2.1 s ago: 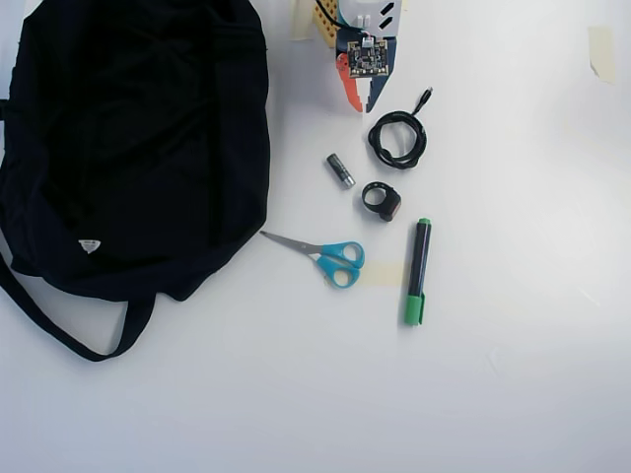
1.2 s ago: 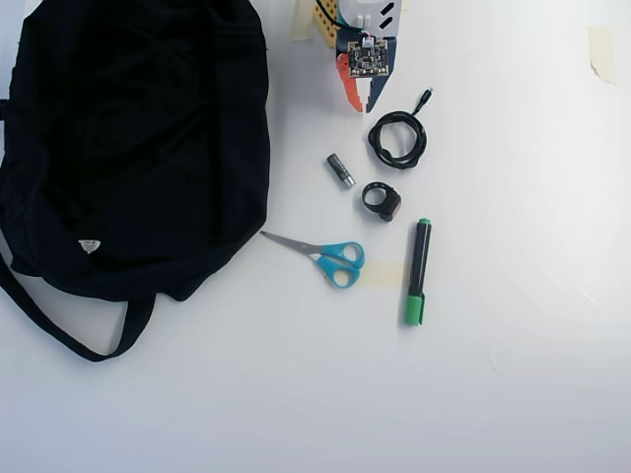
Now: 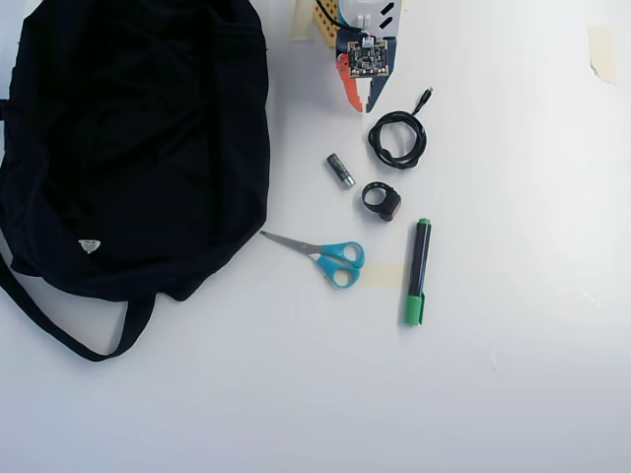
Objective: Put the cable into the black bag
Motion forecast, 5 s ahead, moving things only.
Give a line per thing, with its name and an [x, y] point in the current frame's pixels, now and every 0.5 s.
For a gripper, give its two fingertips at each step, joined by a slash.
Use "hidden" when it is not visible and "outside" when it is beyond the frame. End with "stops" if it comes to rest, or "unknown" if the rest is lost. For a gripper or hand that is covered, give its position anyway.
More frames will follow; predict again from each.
gripper: [367, 119]/[367, 119] [378, 153]/[378, 153] [401, 198]/[401, 198] [396, 275]/[395, 275] [408, 277]/[408, 277] [426, 212]/[426, 212] [423, 140]/[423, 140] [413, 129]/[413, 129] [412, 139]/[411, 140] [396, 143]/[368, 168] [396, 143]/[363, 167]

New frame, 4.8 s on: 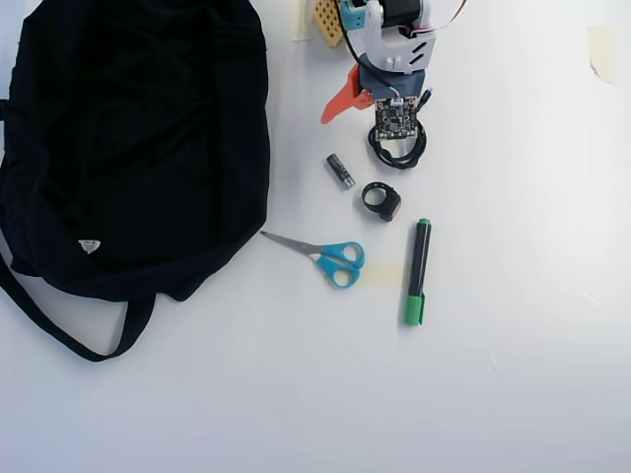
coiled black cable: [399, 136] [399, 136] [399, 136] [399, 136] [403, 137] [419, 143] [430, 139] [415, 139] [341, 132] [233, 89] [145, 79]
gripper: [394, 144]/[361, 168] [399, 145]/[366, 169] [399, 150]/[366, 175] [398, 158]/[366, 182] [398, 158]/[390, 163] [398, 158]/[396, 160] [425, 173]/[423, 175] [410, 157]/[407, 158] [298, 158]/[295, 158] [153, 55]/[150, 51] [96, 55]/[93, 51]

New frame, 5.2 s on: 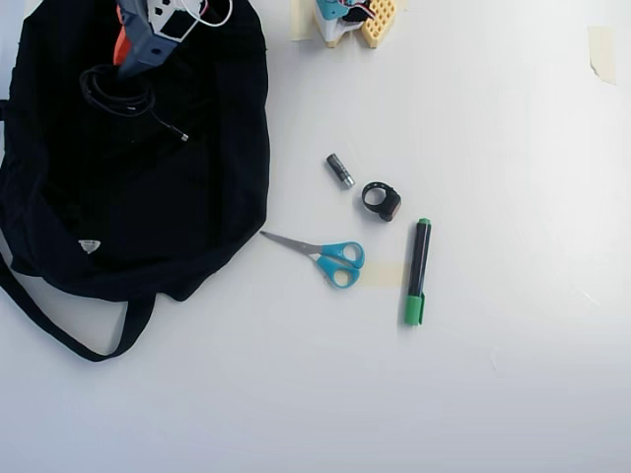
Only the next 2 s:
coiled black cable: [123, 95] [136, 112] stops
gripper: [101, 80]/[98, 77] [187, 99]/[159, 81] [381, 92]/[380, 92] [359, 125]/[359, 125] [358, 119]/[358, 119]

